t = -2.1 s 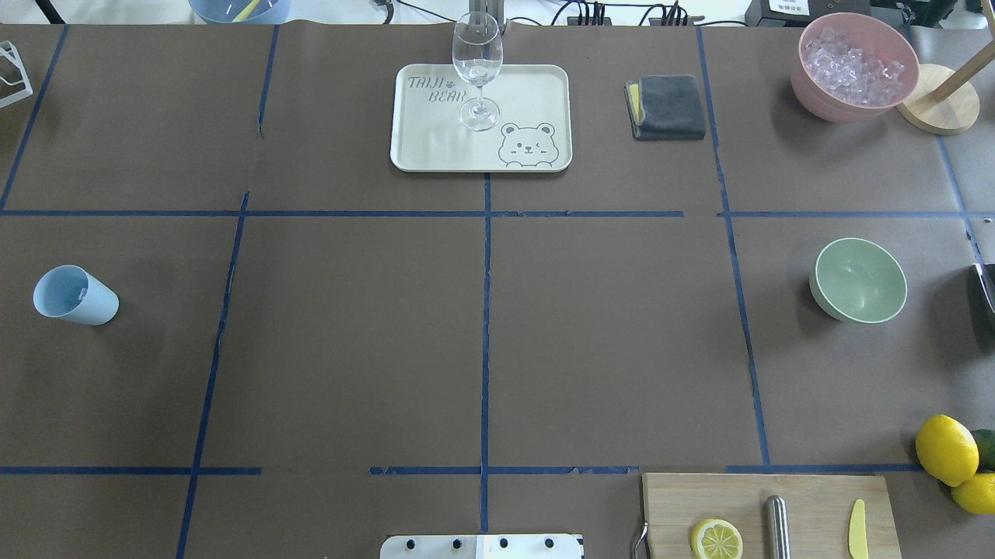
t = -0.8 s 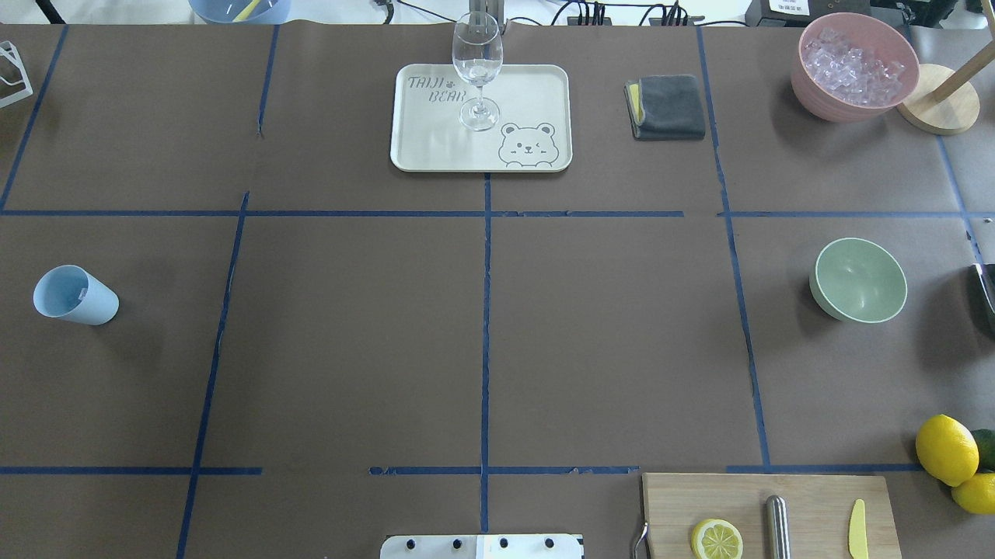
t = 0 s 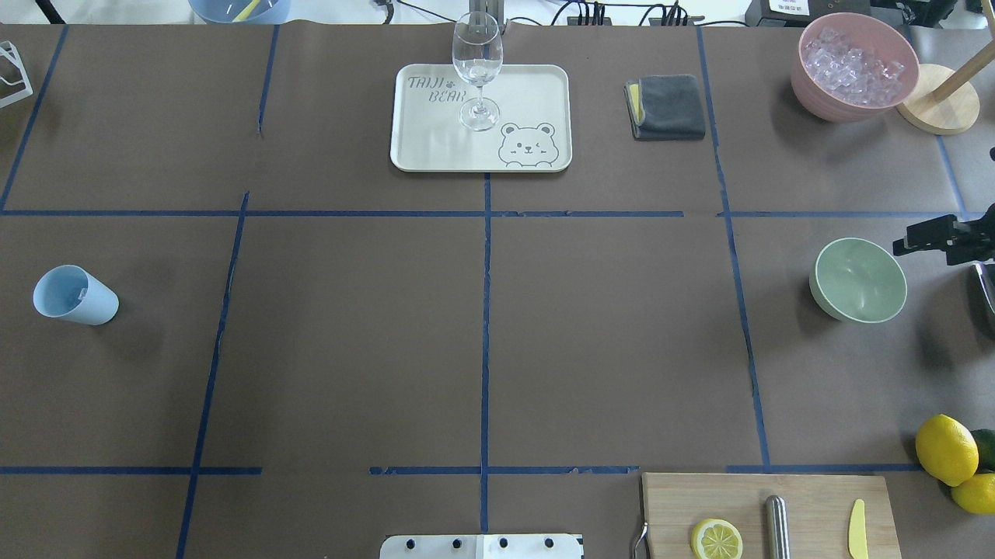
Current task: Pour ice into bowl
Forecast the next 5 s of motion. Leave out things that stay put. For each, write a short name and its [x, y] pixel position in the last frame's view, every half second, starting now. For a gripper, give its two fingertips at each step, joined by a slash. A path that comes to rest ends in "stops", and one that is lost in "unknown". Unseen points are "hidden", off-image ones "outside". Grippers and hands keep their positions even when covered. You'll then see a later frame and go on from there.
green bowl: [858, 281] [858, 281] [850, 280] [842, 255] [701, 208] [565, 213] [498, 239] [474, 260] [462, 265] [450, 270] [435, 272]
light blue cup: [76, 295] [76, 295] [76, 295] [76, 295] [76, 295] [76, 295] [75, 294] [73, 293] [75, 291] [77, 288] [82, 276]
robot's left gripper: outside outside outside/[3, 221] outside/[54, 260] [2, 296]/[63, 296] [4, 324]/[62, 323] [29, 317]/[86, 316] [32, 301]/[91, 300] [52, 295]/[110, 294] [61, 292]/[119, 292] [71, 281]/[113, 281]
robot's right gripper: [896, 250]/[946, 258] [867, 280]/[914, 288] [870, 291]/[881, 293] [864, 267]/[866, 268] [734, 227]/[736, 228] [592, 235]/[595, 237] [533, 268]/[536, 269] [516, 287]/[519, 288] [496, 295]/[498, 296] [494, 292]/[497, 293] [484, 293]/[487, 294]

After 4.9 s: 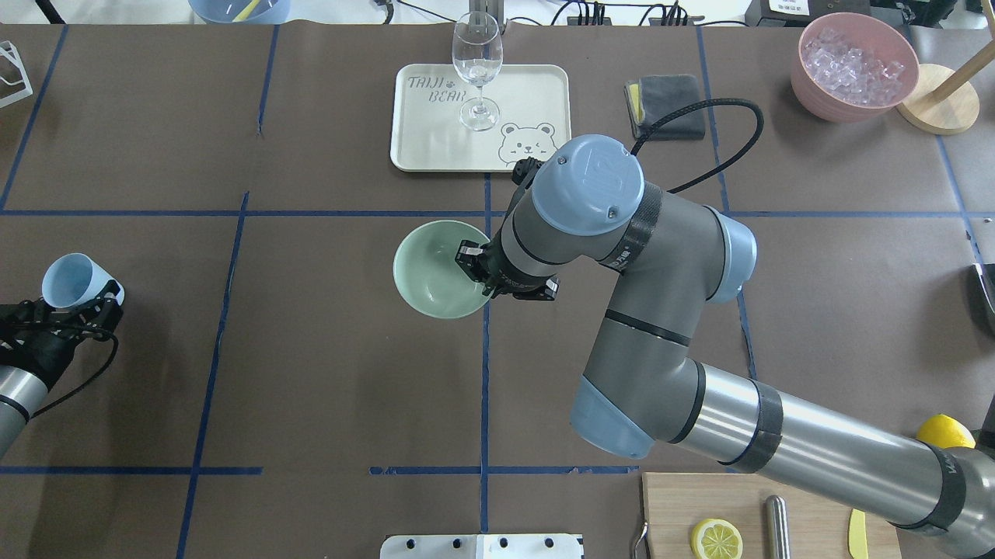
green bowl: [445, 269] [408, 281] [368, 296] stops
light blue cup: [81, 284] [85, 252] [89, 226] [97, 214] [113, 210] [197, 229] [258, 245] [288, 259] [290, 257] [287, 253] [282, 246]
small heap of ice cubes: hidden hidden hidden hidden hidden hidden [256, 250] [286, 262] [295, 261] [298, 259] hidden
robot's left gripper: [69, 285]/[114, 285] [74, 254]/[118, 256] [78, 227]/[123, 229] [88, 213]/[136, 223] [96, 204]/[146, 214] [168, 209]/[219, 222] [242, 244]/[288, 261] [259, 244]/[298, 266] [277, 237]/[304, 264] [277, 230]/[291, 258] [279, 225]/[281, 251]
robot's right gripper: [488, 291]/[490, 292] [456, 301]/[458, 302] [412, 310]/[414, 311] [387, 305]/[408, 312] [433, 257]/[492, 280] [540, 264]/[598, 285] [554, 269]/[612, 288] stops

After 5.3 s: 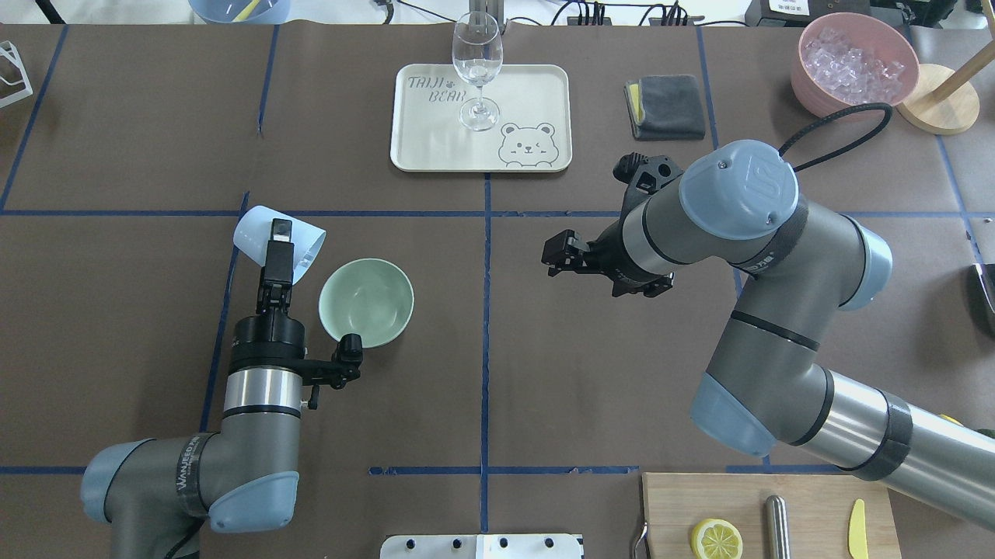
light blue cup: [278, 242] [277, 238] [276, 234] [281, 235] [292, 243] [299, 243] [296, 231] [271, 221] [232, 214] [194, 207] [163, 209]
robot's left gripper: [281, 222]/[276, 248] [280, 217]/[267, 240] [281, 215]/[267, 239] [282, 216]/[269, 239] [293, 221]/[281, 248] [301, 218]/[298, 254] [278, 209]/[302, 248] [258, 222]/[299, 249] [209, 206]/[257, 225] [171, 205]/[219, 220] [142, 214]/[189, 226]
robot's right gripper: [552, 271]/[610, 289] [552, 271]/[610, 289] [551, 270]/[610, 289] [551, 270]/[610, 289] [551, 270]/[609, 289] [549, 271]/[608, 290] [532, 277]/[591, 295] [475, 276]/[534, 294] [411, 278]/[471, 298] [382, 293]/[438, 309] [382, 307]/[416, 316]

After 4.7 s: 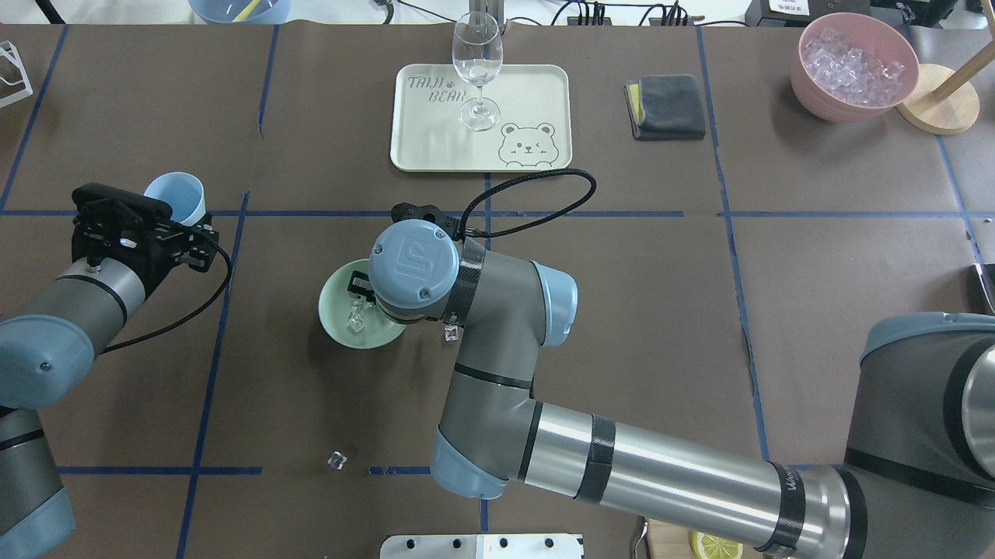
green bowl: [365, 303] [356, 303] [344, 289] [384, 274] [478, 266] [571, 258] [639, 258] [696, 261] [753, 264] [801, 274] [851, 288]
light blue cup: [176, 203] [151, 215] [123, 227] [104, 242] [96, 260] [89, 277] [87, 284] stops
small heap of ice cubes: [367, 312] [355, 313] [347, 303] [389, 291] [479, 282] [568, 273] [633, 272] [688, 275] [742, 278] [787, 285] [831, 297]
robot's left gripper: [158, 207]/[206, 220] [134, 218]/[180, 230] [116, 226]/[161, 237] [72, 240]/[116, 249] [50, 249]/[93, 252] [72, 276]/[113, 279] [71, 291]/[119, 295] [50, 299]/[108, 306] [39, 314]/[98, 329] [27, 329]/[87, 347] [27, 330]/[86, 349]
robot's right gripper: [376, 299]/[430, 314] [394, 312]/[404, 315] [392, 307]/[395, 308] [400, 281]/[403, 282] [523, 279]/[526, 280] [621, 269]/[624, 269] [703, 258]/[705, 258] [782, 259]/[784, 259] [808, 263]/[811, 263] [847, 270]/[849, 270] [911, 289]/[914, 288]

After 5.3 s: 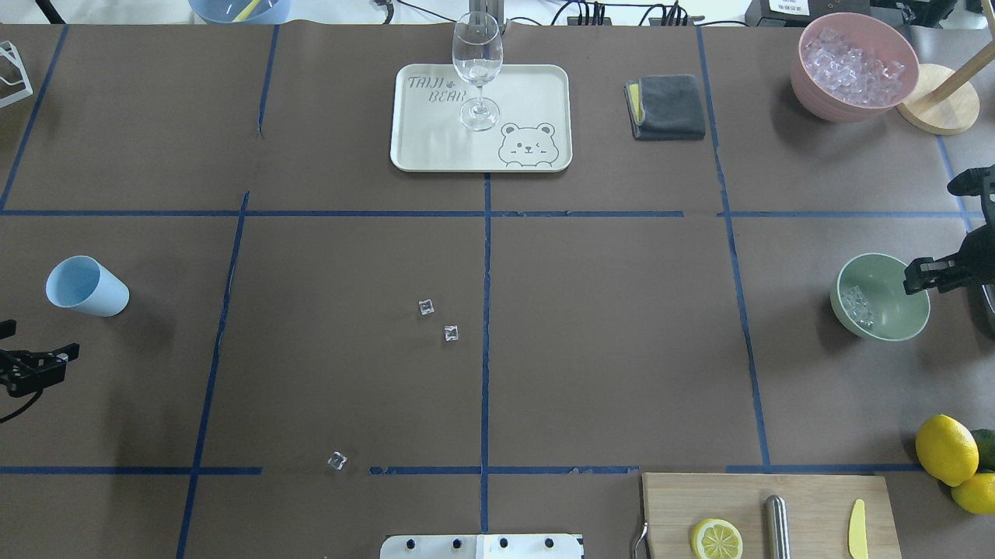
robot's left gripper: [18, 327]/[76, 349] outside/[35, 304] outside outside outside outside outside outside outside outside outside
robot's right gripper: [908, 288]/[933, 287] [939, 274]/outside outside outside outside outside outside outside stops

